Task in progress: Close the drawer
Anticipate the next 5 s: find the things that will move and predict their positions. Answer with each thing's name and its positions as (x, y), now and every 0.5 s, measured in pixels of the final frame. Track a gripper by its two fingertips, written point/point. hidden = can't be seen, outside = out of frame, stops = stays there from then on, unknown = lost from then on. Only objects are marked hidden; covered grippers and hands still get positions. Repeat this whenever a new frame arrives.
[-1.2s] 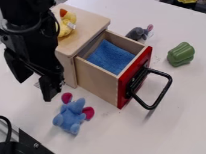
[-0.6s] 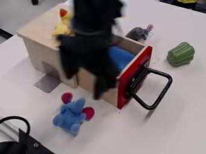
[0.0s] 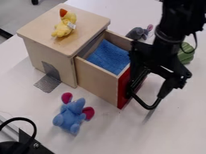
wooden drawer with red front: (117, 69) (117, 69) (119, 68) (121, 67) (117, 66) (117, 69) (112, 77) (107, 81) (108, 77) (111, 71) (114, 65)
black robot gripper: (133, 80)/(160, 98) (154, 82)/(180, 97) (160, 88)/(177, 98) (161, 94)/(169, 99) (156, 95)/(163, 101) (158, 93)/(166, 98) (159, 95)/(167, 99) (156, 97)/(165, 100) (156, 93)/(165, 96) (157, 88)/(166, 91) (159, 82)/(167, 86)

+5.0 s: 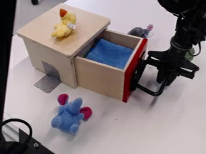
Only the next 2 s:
wooden drawer with red front: (114, 65) (99, 61) (85, 56) (80, 54) (76, 52)
black robot gripper: (159, 82)/(167, 86) (141, 79)/(149, 83) (124, 76)/(130, 80) (110, 73)/(123, 81) (96, 71)/(116, 81)

